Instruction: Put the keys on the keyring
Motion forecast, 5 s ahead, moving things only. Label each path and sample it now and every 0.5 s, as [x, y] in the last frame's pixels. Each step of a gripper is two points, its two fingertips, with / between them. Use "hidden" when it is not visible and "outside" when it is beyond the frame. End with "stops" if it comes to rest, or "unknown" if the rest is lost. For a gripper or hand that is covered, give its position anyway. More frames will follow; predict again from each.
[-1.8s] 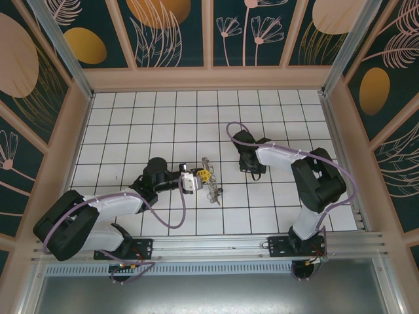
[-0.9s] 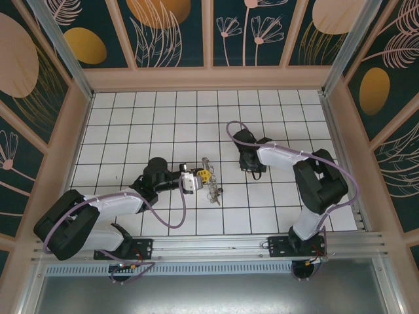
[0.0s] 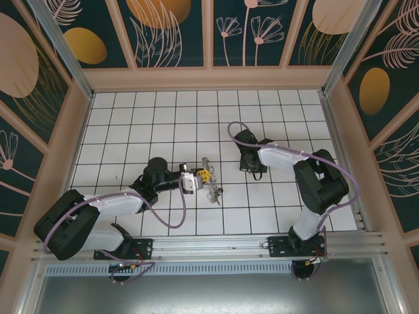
key with red tag: hidden hidden [228, 152] [223, 161] [219, 166] [216, 169] [215, 170] [226, 165] [223, 172] [217, 179] [214, 179]
robot's right gripper: [254, 167]/[254, 167] [252, 161]/[252, 161] [235, 146]/[235, 146] [225, 154]/[225, 154] [222, 159]/[222, 159] [216, 165]/[216, 165] [216, 165]/[216, 165] [230, 155]/[230, 155] [224, 166]/[224, 166] [218, 173]/[218, 173] [214, 175]/[214, 174]

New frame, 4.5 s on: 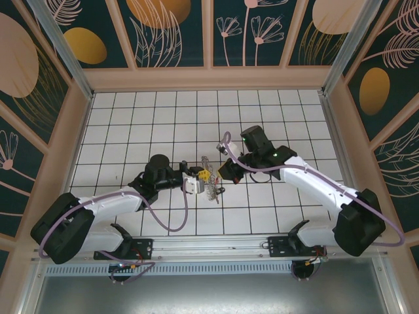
metal keyring holder: [208, 177] [209, 180] [209, 181] [208, 181] [207, 182] [207, 182] [207, 181] [208, 178] [207, 171] [207, 165] [206, 161]
key with red tag: [217, 179] [214, 179] [214, 180] [214, 181] [212, 181] [212, 182] [211, 182] [212, 178] [213, 169] [211, 161] hidden
key with black tag: [220, 193] [219, 193] [219, 193] [219, 193] [218, 194] [217, 194] [217, 194] [218, 194] [218, 190] [218, 187] [216, 183]
robot's left gripper: [209, 173]/[209, 174] [208, 176]/[208, 176] [208, 176]/[208, 177] [207, 176]/[207, 177] [207, 176]/[207, 177] [207, 176]/[207, 177] [208, 176]/[208, 176] [208, 172]/[208, 172] [208, 161]/[208, 162] [208, 157]/[208, 158] [208, 153]/[209, 153]
robot's right gripper: [218, 173]/[218, 173] [214, 174]/[214, 174] [213, 177]/[213, 177] [212, 178]/[212, 178] [212, 176]/[212, 176] [211, 173]/[211, 173] [209, 174]/[209, 174] [209, 170]/[209, 170] [211, 158]/[211, 158] [207, 157]/[207, 157] [206, 155]/[207, 154]

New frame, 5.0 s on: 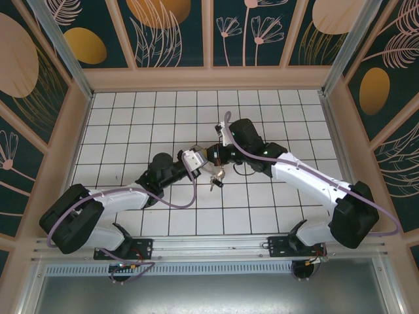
metal keyring holder: [206, 162] [206, 157] [205, 153] [206, 153] [207, 154] [207, 154] [207, 154] [206, 154] [204, 153] [203, 152] [200, 150]
key with red tag: hidden hidden [209, 143] [211, 146] [212, 150] [211, 151] [211, 150] [210, 148] [208, 149] [206, 150] [203, 152]
key with black tag: [216, 184] [214, 178] [211, 172] [210, 175] [210, 174] [211, 173] [211, 174] [210, 175] [208, 174] [207, 173] hidden
robot's left gripper: [208, 153]/[209, 154] [207, 144]/[207, 145] [205, 144]/[205, 145] [206, 147]/[206, 147] [207, 148]/[207, 148] [206, 148]/[207, 149] [206, 147]/[206, 147] [205, 147]/[205, 147] [204, 146]/[205, 146] [203, 145]/[204, 145] [202, 144]/[202, 144]
robot's right gripper: [206, 155]/[207, 155] [207, 157]/[212, 155] [224, 142]/[231, 138] [220, 146]/[227, 133] [216, 154]/[217, 144] [215, 157]/[215, 153] [216, 160]/[217, 148] [212, 159]/[214, 144] [209, 156]/[209, 151] [208, 157]/[208, 156] [203, 170]/[203, 164]

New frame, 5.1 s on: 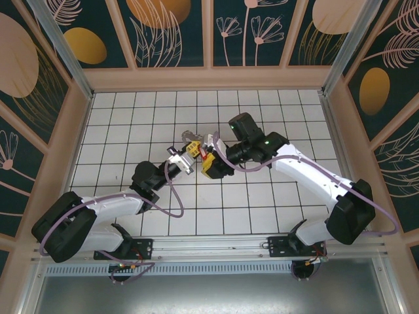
metal keyring holder: [198, 149] [202, 151] [208, 161] [209, 162] [211, 163] [213, 162] [219, 156] [218, 159] [216, 162] [214, 164] [213, 165]
key with red tag: [202, 152] [204, 154] [207, 163] [209, 164] [211, 165] [212, 163] [215, 155] [214, 156] [211, 159] stops
key with black tag: hidden [207, 169] [211, 184] [212, 185] [212, 187] [216, 184] [219, 179] [217, 184] [215, 188] stops
robot's left gripper: [201, 142]/[202, 143] [203, 145]/[203, 145] [207, 153]/[208, 154] [210, 155]/[211, 155] [212, 156]/[213, 156] [210, 153]/[214, 162] [199, 152]/[205, 168] [202, 146]/[210, 160] [208, 152]/[210, 158] [208, 155]/[210, 161] [210, 156]/[212, 163]
robot's right gripper: [203, 173]/[203, 167] [219, 161]/[220, 150] [217, 152]/[217, 143] [214, 157]/[214, 151] [215, 155]/[215, 155] [217, 154]/[217, 154] [222, 150]/[222, 150] [220, 153]/[220, 153] [217, 156]/[217, 156] [217, 160]/[217, 160] [215, 159]/[215, 159]

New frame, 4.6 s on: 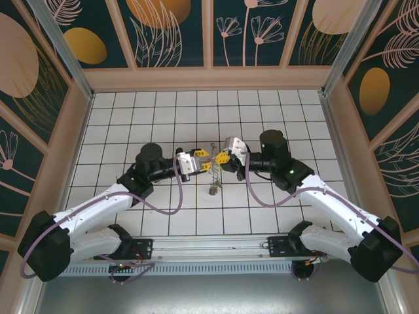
robot's left gripper: [209, 155]/[211, 163] [210, 157]/[212, 162] [210, 163]/[210, 163] [212, 163]/[212, 164] [211, 164]/[211, 165] [211, 164]/[211, 165] [211, 164]/[211, 165] [210, 163]/[211, 166] [203, 158]/[205, 167] [205, 157]/[207, 165] [208, 162]/[208, 163]
robot's right gripper: [216, 160]/[216, 160] [214, 160]/[214, 160] [215, 164]/[215, 164] [216, 170]/[216, 164] [216, 168]/[216, 164] [216, 168]/[216, 164] [215, 168]/[214, 163] [213, 164]/[213, 164] [218, 159]/[218, 159] [215, 161]/[215, 161] [213, 163]/[213, 163]

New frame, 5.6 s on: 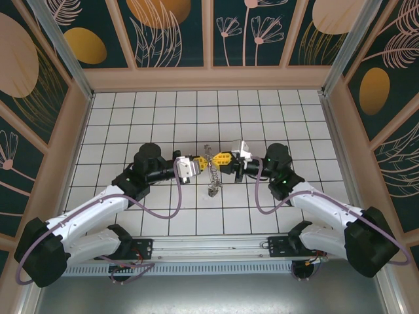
metal keyring holder: [211, 166] [213, 167] [210, 168] [201, 169] [205, 166] [204, 168] stops
key with red tag: [208, 163] [206, 165] [203, 167] [200, 169] [203, 170] [202, 173] [203, 174] [204, 176] [206, 177] [205, 176] [203, 174]
key with black tag: [213, 191] [223, 190] [217, 191] [196, 190] [212, 190] [213, 190] [211, 190] [210, 191] stops
robot's left gripper: [206, 162]/[207, 163] [206, 164]/[206, 165] [204, 165]/[205, 166] [196, 162]/[198, 166] [197, 161]/[200, 167] [200, 159]/[203, 167] [201, 162]/[203, 169] [201, 163]/[202, 169] [203, 166]/[203, 169] stops
robot's right gripper: [213, 160]/[213, 160] [209, 159]/[209, 159] [203, 158]/[203, 157] [204, 158]/[204, 158] [205, 158]/[205, 158] [204, 163]/[204, 163] [204, 165]/[204, 164] stops

